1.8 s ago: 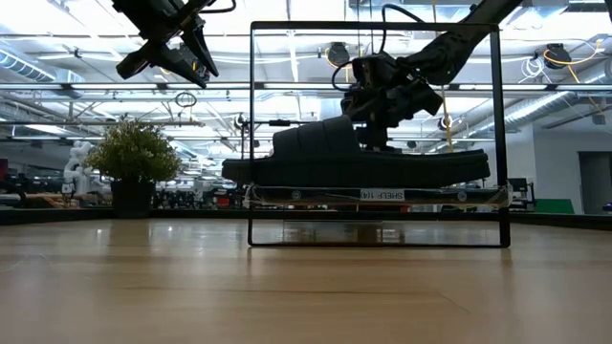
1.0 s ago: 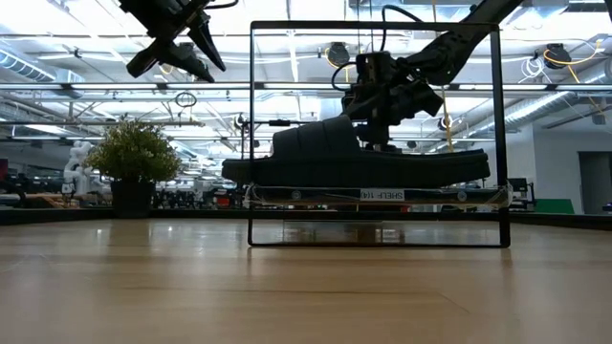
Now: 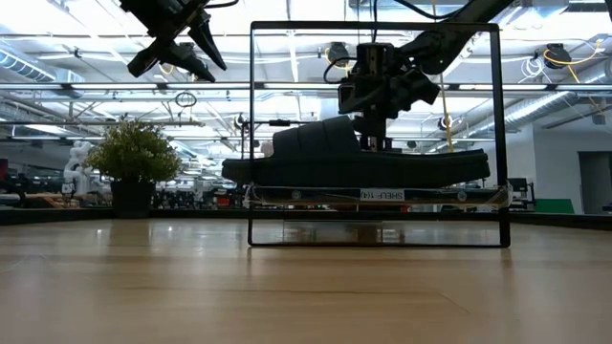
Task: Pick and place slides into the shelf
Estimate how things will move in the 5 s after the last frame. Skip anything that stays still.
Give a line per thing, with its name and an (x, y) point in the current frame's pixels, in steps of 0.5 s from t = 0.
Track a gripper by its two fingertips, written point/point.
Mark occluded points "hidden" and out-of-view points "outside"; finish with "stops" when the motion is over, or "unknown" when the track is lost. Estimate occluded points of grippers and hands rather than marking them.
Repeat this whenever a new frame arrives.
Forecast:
robot's right gripper: (344, 112)/(344, 125) (349, 123)/(350, 135) (350, 124)/(351, 135) (421, 138)/(423, 146) (427, 164)/(430, 171) (420, 164)/(423, 171) (419, 168)/(422, 173) (425, 169)/(428, 175) (420, 180)/(423, 185) (410, 178)/(414, 183) (413, 181)/(417, 185)

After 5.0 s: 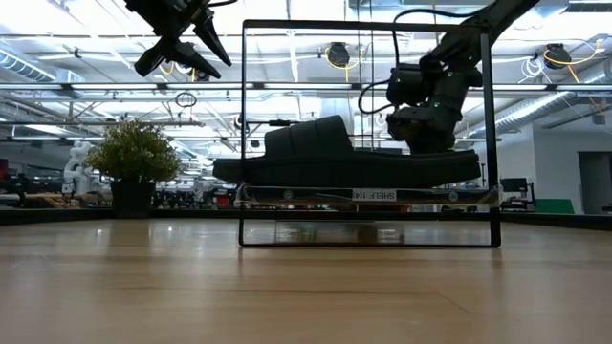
robot's left gripper: (222, 76)/(231, 66) (180, 116)/(192, 109) (212, 169)/(223, 159) (235, 181)/(245, 171) (240, 176)/(250, 166) (252, 179)/(261, 168) (208, 154)/(218, 144) (192, 25)/(193, 8) outside outside outside
robot's right gripper: (413, 181)/(417, 185) (402, 148)/(405, 153) (403, 129)/(407, 134) (403, 128)/(407, 134) (401, 128)/(405, 133) (401, 128)/(405, 133) (411, 133)/(414, 137) (437, 87)/(439, 92) outside/(494, 4) (486, 28)/(480, 42) (490, 13)/(483, 28)

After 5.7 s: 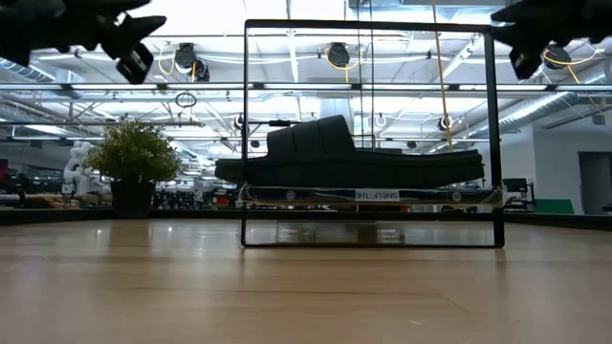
robot's left gripper: (166, 20)/(153, 2) (153, 35)/(139, 19) (143, 74)/(129, 60) (144, 79)/(130, 66) (144, 89)/(132, 73) stops
robot's right gripper: (490, 16)/(483, 29) (477, 58)/(472, 68) (481, 66)/(476, 76) (471, 91)/(466, 100) stops

